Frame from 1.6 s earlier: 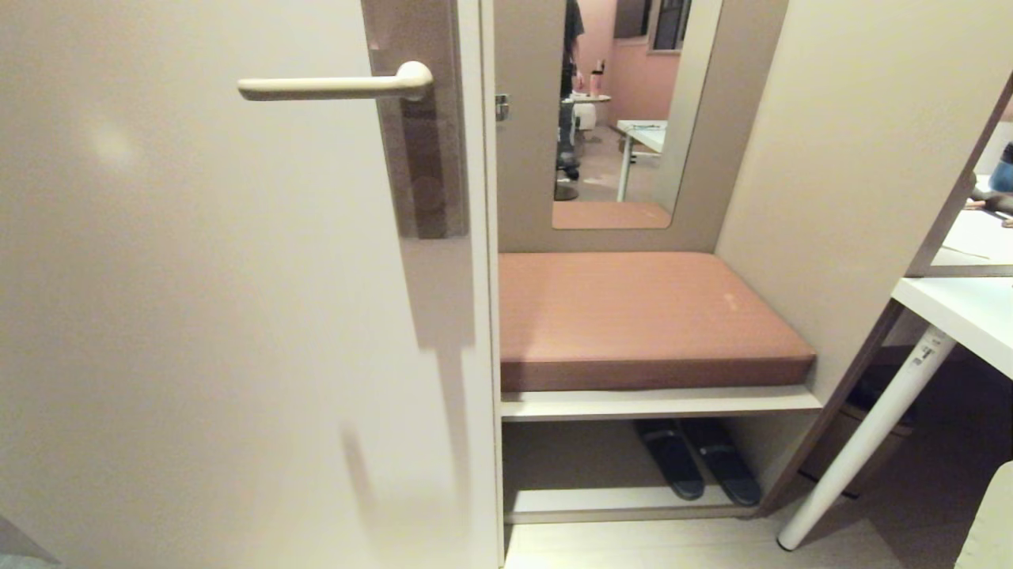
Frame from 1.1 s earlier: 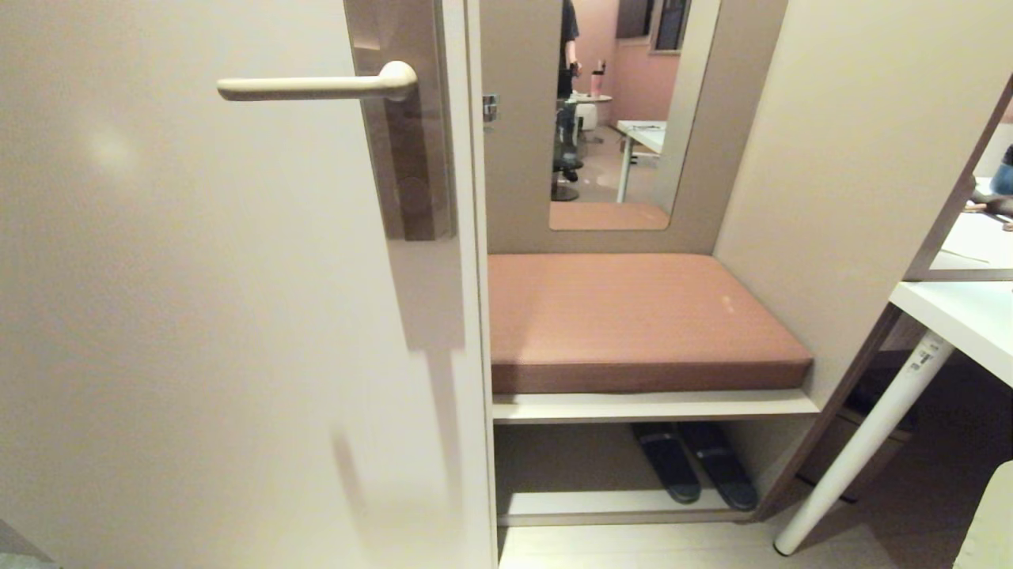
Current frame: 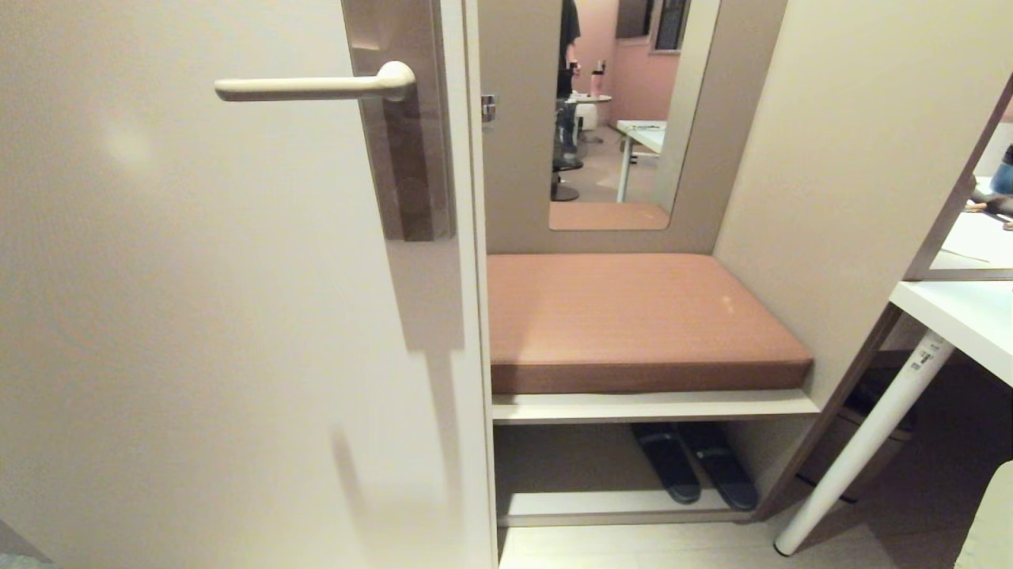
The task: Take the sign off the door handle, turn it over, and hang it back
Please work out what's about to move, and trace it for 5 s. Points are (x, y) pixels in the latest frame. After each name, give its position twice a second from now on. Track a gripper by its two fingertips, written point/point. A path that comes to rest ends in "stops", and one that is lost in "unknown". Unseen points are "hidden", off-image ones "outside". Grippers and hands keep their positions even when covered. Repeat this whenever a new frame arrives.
door hanger sign: (992, 530) (992, 530) (999, 519) (1004, 487) (985, 442) (966, 396) (923, 343) (841, 271) (728, 235) (630, 220) (582, 223)
robot's left gripper: outside outside outside outside outside (59, 524)/(60, 526) (140, 501)/(139, 505) (231, 357)/(230, 359) (306, 361)/(305, 363) (364, 366)/(361, 386) (398, 308)/(398, 380)
robot's right gripper: outside outside outside outside outside (1002, 385)/(1002, 384) (952, 345)/(952, 344) (874, 287)/(872, 286) (743, 211)/(742, 210) (652, 230)/(651, 229) (620, 237)/(619, 236)

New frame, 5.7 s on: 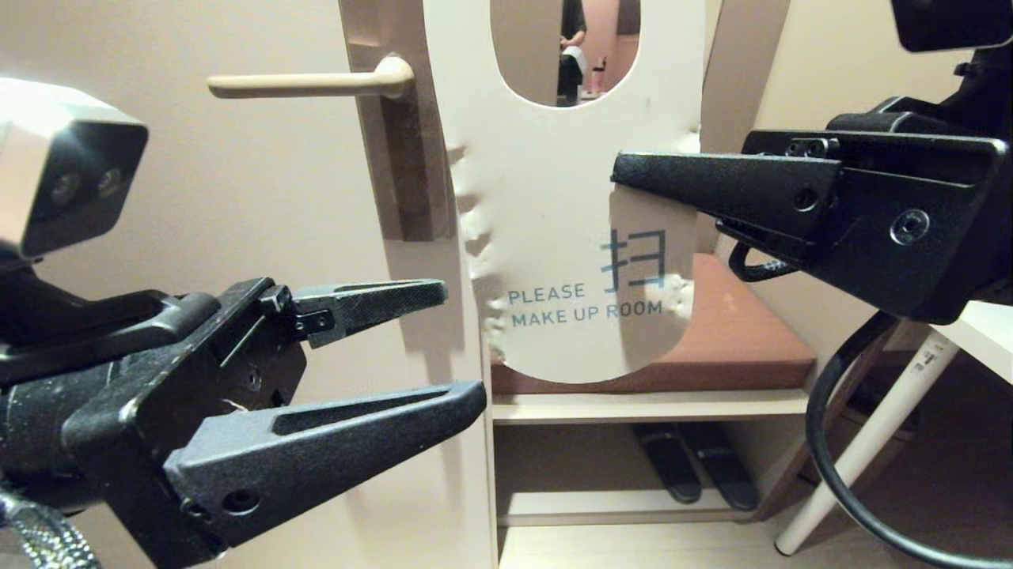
door hanger sign: (570, 150) (496, 175) (435, 197) (412, 193) (387, 215) (391, 224) (395, 247) (391, 253) (327, 248) (262, 243) (199, 236)
robot's left gripper: (443, 296)/(486, 397) (467, 277)/(524, 375) (483, 284)/(547, 398) (488, 281)/(555, 406) (496, 297)/(533, 365) (514, 333)/(516, 336) (532, 372)/(534, 376) (530, 378)/(532, 382) (480, 416)/(482, 421) (404, 350)/(405, 353) (315, 288)/(317, 289)
robot's right gripper: (606, 157)/(604, 157) (544, 189)/(543, 188) (480, 238)/(480, 236) (460, 220)/(460, 219) (445, 240)/(445, 238) (437, 246)/(437, 244) (426, 245)/(431, 221) (437, 239)/(455, 197) (568, 149)/(565, 139) (657, 110)/(653, 113) (699, 168)/(732, 155)

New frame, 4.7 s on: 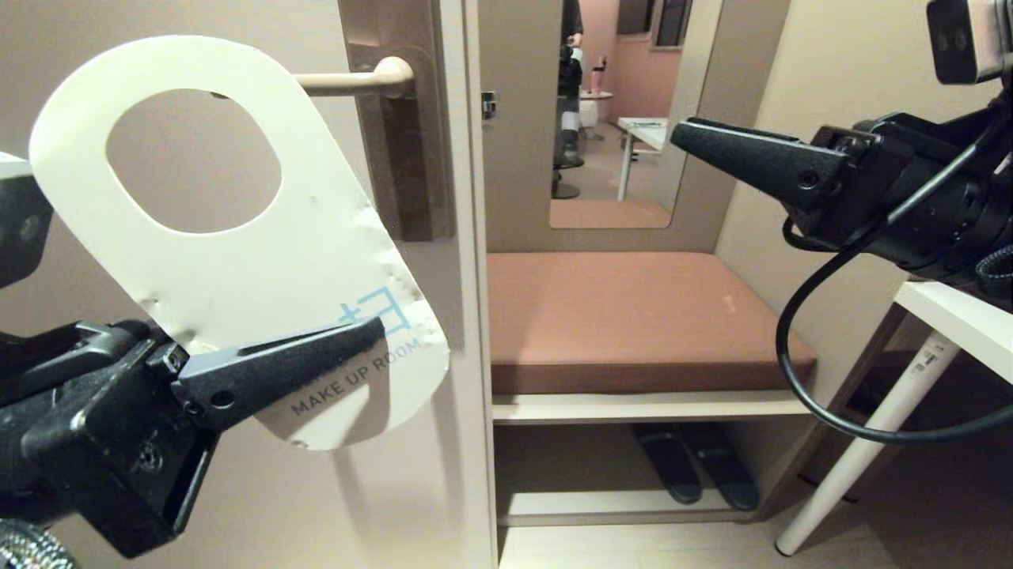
door hanger sign: (241, 242) (179, 233) (145, 250) (133, 278) (126, 301) (119, 323) (105, 352) (72, 358) (41, 339) (56, 292) (80, 259)
robot's left gripper: (377, 324)/(378, 326) (288, 281)/(289, 283) (241, 294)/(243, 295) (231, 327)/(233, 328) (229, 345)/(231, 346) (218, 358)/(220, 359) (201, 387)/(203, 389) (171, 393)/(174, 395) (134, 372)/(137, 374) (126, 313)/(129, 314) (158, 301)/(162, 301)
robot's right gripper: (675, 124)/(687, 119) (726, 174)/(753, 164) (822, 235)/(823, 234) (912, 357)/(914, 357) (967, 473)/(969, 472) outside outside stops

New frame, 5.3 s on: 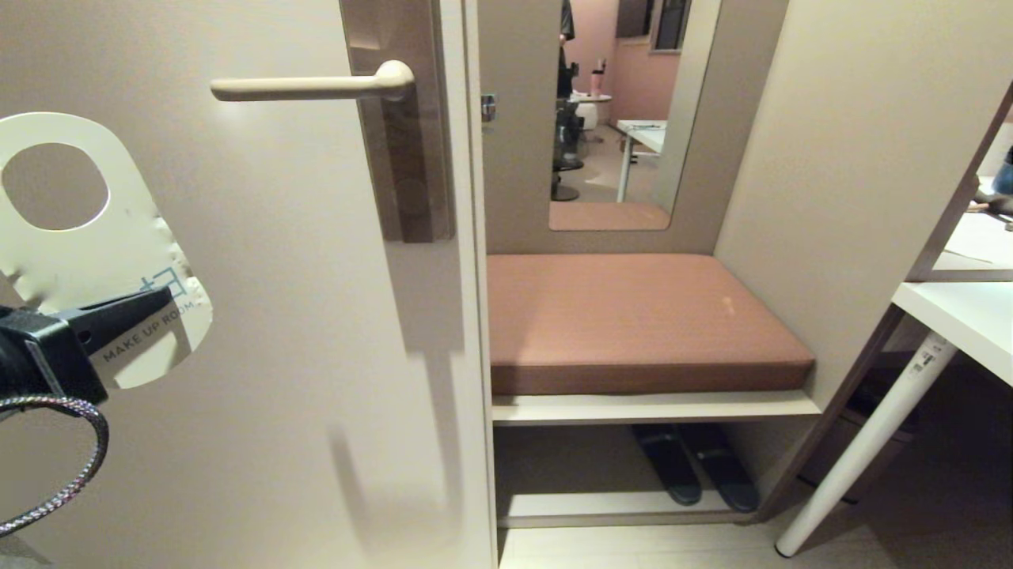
door hanger sign: (92, 250) (101, 198) (121, 164) (147, 156) (171, 150) (190, 150) (211, 147) (234, 142) (255, 141) (286, 145) (323, 136)
robot's left gripper: (159, 294)/(162, 294) (165, 252)/(168, 253) (188, 214)/(191, 214) (214, 207)/(217, 207) (228, 207)/(231, 208) (241, 205)/(244, 205) (256, 201)/(258, 201) (277, 198)/(280, 198) (297, 198)/(300, 199) (319, 201)/(322, 202) (349, 190)/(352, 191)

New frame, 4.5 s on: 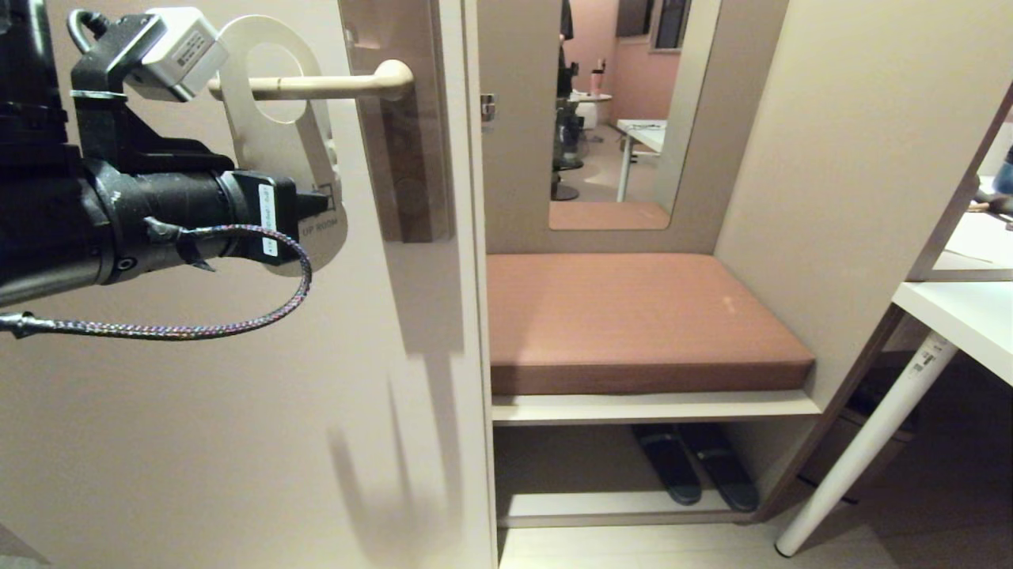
door hanger sign: (283, 145) (320, 137) (345, 145) (369, 154) (378, 158) (367, 158) (357, 161) (347, 166) stops
robot's left gripper: (318, 201)/(321, 202) (346, 190)/(349, 191) (394, 196)/(398, 197) (419, 224)/(423, 225) (413, 230)/(416, 231) (395, 253)/(398, 254) (376, 268)/(407, 275) (349, 268)/(429, 285) (316, 273)/(418, 294) (259, 268)/(374, 288) (243, 270)/(348, 287)

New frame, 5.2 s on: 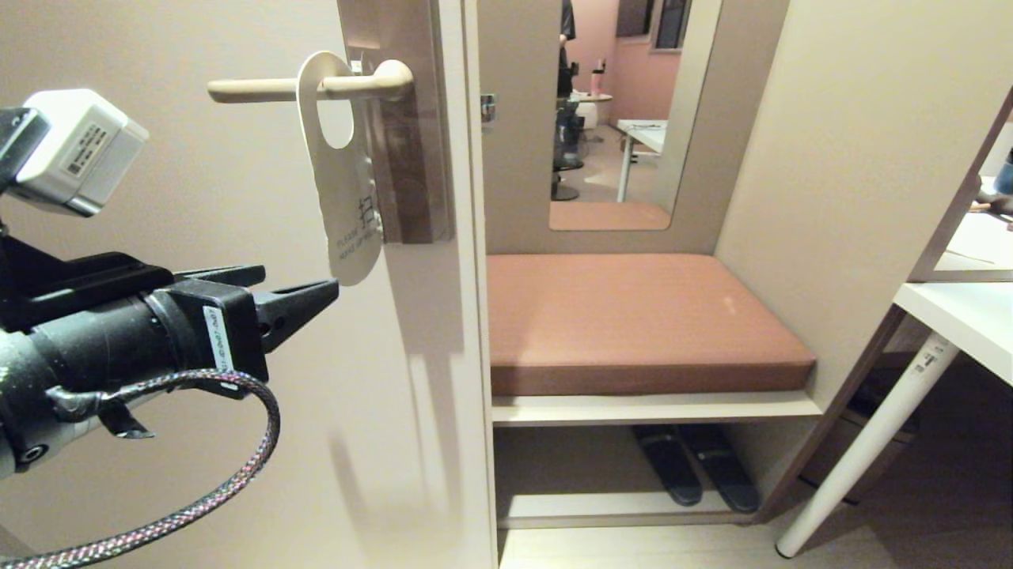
door hanger sign: (340, 168) (344, 168) (344, 168) (344, 168) (359, 166) (383, 163) (393, 159) stops
robot's left gripper: (257, 273)/(329, 284) (285, 272)/(288, 272) (275, 225)/(277, 225) (315, 180)/(317, 180) (351, 164)/(353, 164) (373, 171)/(375, 171) (390, 155)/(392, 155) (401, 165)/(404, 165) (406, 165)/(408, 165) (401, 162)/(404, 162) (386, 164)/(389, 164)

